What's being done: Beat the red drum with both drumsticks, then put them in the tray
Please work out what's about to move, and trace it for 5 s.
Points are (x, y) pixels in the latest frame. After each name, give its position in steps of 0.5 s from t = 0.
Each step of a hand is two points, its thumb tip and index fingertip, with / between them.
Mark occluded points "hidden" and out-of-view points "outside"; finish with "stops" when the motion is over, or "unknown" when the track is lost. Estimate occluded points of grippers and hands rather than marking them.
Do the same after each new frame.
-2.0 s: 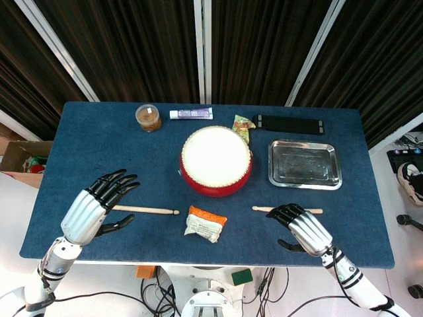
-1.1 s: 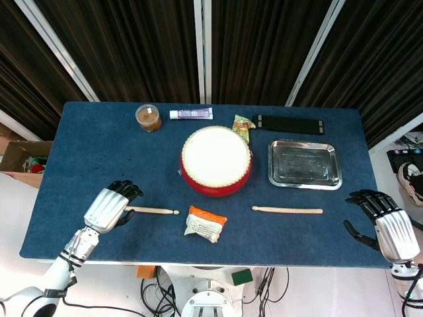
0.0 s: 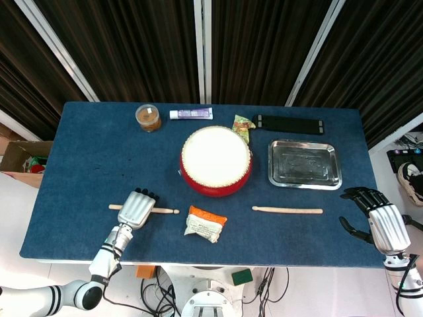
wooden drumstick: (144, 209) (144, 205) (130, 192) (121, 187) (114, 194) (119, 199) (121, 201) (124, 201) stops
left robot hand: (149, 215)/(158, 199) (150, 208)/(153, 200) (132, 197)/(131, 187) (118, 190)/(127, 184) (125, 192)/(128, 187) (137, 202)/(134, 199) (147, 209)/(140, 208) (154, 215)/(140, 213) (149, 207)/(137, 211) (137, 207)/(134, 202) (131, 207)/(132, 197)
right robot hand: (340, 217)/(340, 196) (343, 219)/(344, 197) (342, 219)/(342, 197) (343, 220)/(344, 198) (344, 219)/(346, 197) (345, 218)/(347, 197) (346, 218)/(349, 197) (347, 219)/(351, 197) (349, 219)/(352, 197) (339, 223)/(339, 201) (299, 220)/(296, 201)

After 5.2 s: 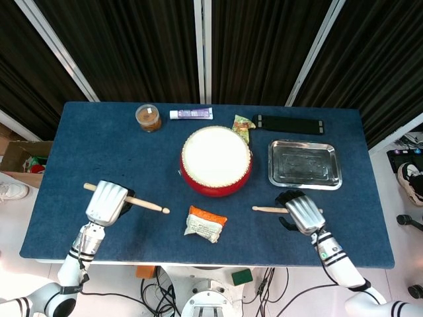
wooden drumstick: (126, 199) (125, 199) (122, 198) (118, 198) (116, 198) (117, 199) (117, 200) (116, 201) (117, 201) (118, 200) (125, 190)
wooden drumstick: (288, 210) (288, 210) (287, 209) (287, 208) (297, 202) (303, 193) (301, 189) (304, 197) (302, 201) (291, 201) (295, 194)
left robot hand: (130, 206)/(132, 196) (128, 206)/(131, 196) (126, 206)/(128, 196) (123, 205)/(125, 195) (122, 205)/(123, 195) (123, 206)/(124, 196) (122, 207)/(124, 197) (123, 208)/(124, 198) (124, 208)/(125, 198) (124, 207)/(126, 197) (129, 197)/(131, 187)
right robot hand: (280, 218)/(276, 201) (273, 215)/(268, 200) (272, 213)/(268, 200) (275, 211)/(273, 199) (294, 202)/(293, 192) (310, 188)/(303, 181) (304, 188)/(293, 179) (291, 201)/(285, 190) (276, 211)/(277, 204) (270, 205)/(279, 209) (284, 202)/(285, 195)

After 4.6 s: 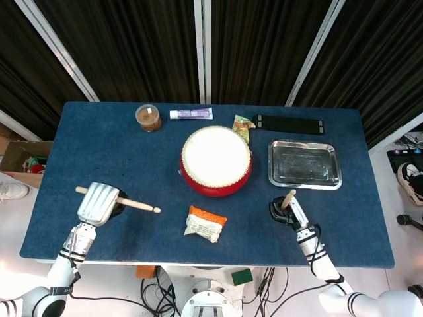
wooden drumstick: (118, 200) (126, 187) (151, 158) (168, 152) (173, 155) (171, 152) (166, 149) (165, 153) (170, 153) (165, 145) (155, 148)
wooden drumstick: (288, 201) (297, 192) (300, 156) (258, 142) (259, 137) (259, 141) (259, 136) (262, 133) (262, 139) (262, 143) (297, 151)
left robot hand: (124, 207)/(126, 197) (130, 194)/(132, 184) (156, 166)/(157, 157) (170, 160)/(171, 150) (175, 162)/(176, 153) (173, 160)/(174, 150) (169, 157)/(170, 147) (168, 160)/(169, 150) (172, 161)/(173, 151) (168, 154)/(169, 143) (158, 156)/(160, 146)
right robot hand: (271, 203)/(279, 209) (287, 201)/(286, 192) (291, 168)/(287, 155) (251, 154)/(245, 143) (251, 149)/(245, 137) (251, 153)/(246, 141) (251, 149)/(246, 137) (255, 145)/(250, 133) (254, 151)/(250, 138) (255, 154)/(251, 141) (289, 160)/(287, 148)

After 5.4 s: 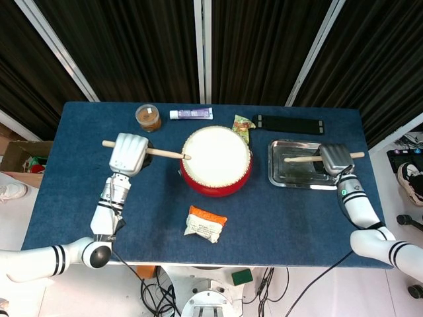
wooden drumstick: (147, 151) (145, 152) (145, 153) (153, 152) (173, 152) (186, 150) (192, 147) (195, 147) (198, 148) (200, 147) (212, 147)
wooden drumstick: (325, 158) (311, 161) (304, 165) stops
left robot hand: (151, 158)/(152, 147) (150, 160)/(150, 150) (150, 161)/(150, 150) (158, 160)/(159, 150) (176, 159)/(177, 148) (189, 157)/(190, 146) (196, 155)/(197, 144) (198, 154)/(200, 144) (201, 155)/(202, 144) (199, 154)/(202, 138) (189, 154)/(193, 121)
right robot hand: (315, 165)/(316, 154) (307, 167)/(306, 157) (304, 170)/(303, 153) (305, 170)/(306, 145) (283, 169)/(281, 137) (249, 165)/(245, 136) (217, 157)/(218, 138) (212, 157)/(213, 143) (210, 155)/(211, 146) (212, 154)/(213, 146) (223, 154)/(224, 146)

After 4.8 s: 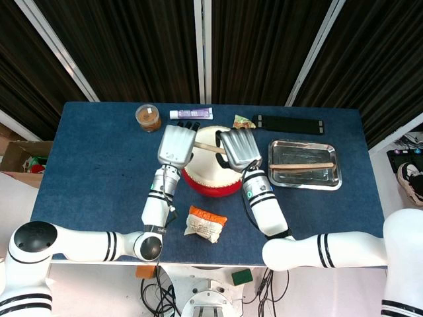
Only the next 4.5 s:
wooden drumstick: (206, 147) (221, 148) (264, 155) (307, 170) (312, 181) (317, 179) (314, 175) (309, 170) stops
left robot hand: (193, 155)/(198, 124) (183, 152)/(187, 116) (153, 145)/(150, 107) (128, 139)/(118, 102) (118, 140)/(106, 102) (109, 142)/(94, 102) (102, 144)/(87, 104) (95, 152)/(81, 112) (82, 172)/(73, 130) (63, 201)/(56, 159)
right robot hand: (217, 154)/(218, 146) (231, 155)/(232, 147) (274, 162)/(276, 153) (318, 178)/(319, 169) (323, 188)/(322, 177) (328, 184)/(325, 168) (325, 181)/(320, 163) (321, 176)/(317, 157) (340, 181)/(337, 154) (368, 201)/(372, 166)

